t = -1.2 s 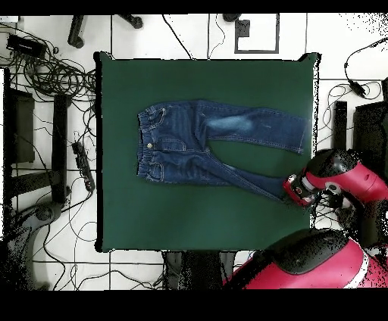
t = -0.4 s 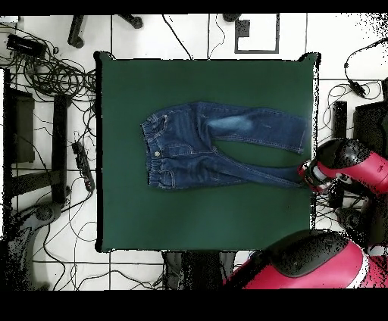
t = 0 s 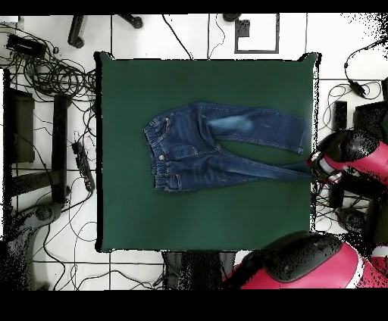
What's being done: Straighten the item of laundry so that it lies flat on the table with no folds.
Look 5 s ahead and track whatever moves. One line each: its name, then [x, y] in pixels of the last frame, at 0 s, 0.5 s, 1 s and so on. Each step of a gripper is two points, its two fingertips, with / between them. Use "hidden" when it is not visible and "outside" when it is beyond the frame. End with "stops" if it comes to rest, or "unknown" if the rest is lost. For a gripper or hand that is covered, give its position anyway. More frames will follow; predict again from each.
blue jeans: [221, 148] [227, 151] [230, 152] stops
gripper: [313, 175]/[313, 175] [329, 179]/[329, 179] [335, 181]/[335, 181] [332, 184]/[332, 184] [325, 183]/[325, 183] [324, 184]/[324, 184] [328, 178]/[328, 178] [331, 157]/[331, 157] [329, 145]/[329, 145] [319, 150]/[319, 150] [317, 157]/[317, 157]

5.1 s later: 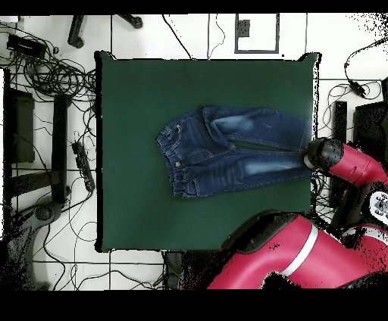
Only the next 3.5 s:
gripper: [317, 157]/[317, 157] [317, 157]/[317, 158] [312, 155]/[318, 164] [312, 155]/[318, 164] [317, 159]/[323, 169] [324, 165]/[329, 176] [316, 170]/[320, 180] [313, 166]/[317, 177]

